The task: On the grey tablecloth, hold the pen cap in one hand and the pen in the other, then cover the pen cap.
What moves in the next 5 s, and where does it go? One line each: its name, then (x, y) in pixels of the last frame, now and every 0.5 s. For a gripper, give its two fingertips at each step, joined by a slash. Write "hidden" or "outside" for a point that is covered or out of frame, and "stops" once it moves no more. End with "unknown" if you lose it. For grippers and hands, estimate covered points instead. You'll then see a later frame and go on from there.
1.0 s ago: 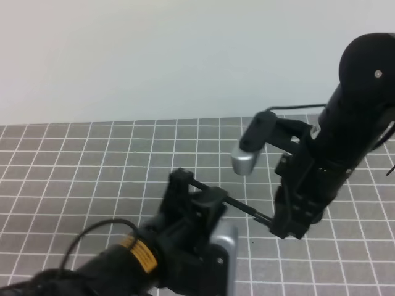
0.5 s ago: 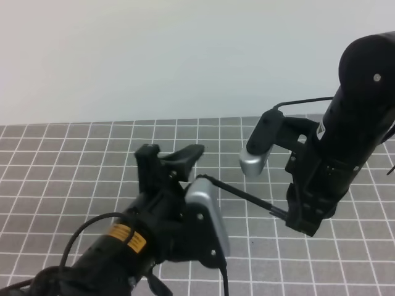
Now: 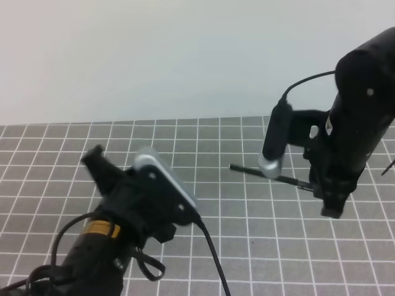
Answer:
black pen with cap: (276, 178) (262, 203) (254, 223) (257, 224) stops
left gripper: (96, 150)/(150, 154) (49, 152)/(125, 147) (26, 152)/(115, 150) (26, 152)/(115, 150) (24, 150)/(113, 149) (12, 143)/(77, 141) (0, 137)/(27, 133) outside outside outside outside
right gripper: (330, 215)/(321, 191) (312, 229)/(304, 208) (302, 244)/(295, 224) (300, 247)/(293, 225) (302, 245)/(296, 223) (313, 222)/(308, 200) (328, 156)/(330, 132) (357, 97)/(359, 77) (389, 94)/(384, 81) outside outside

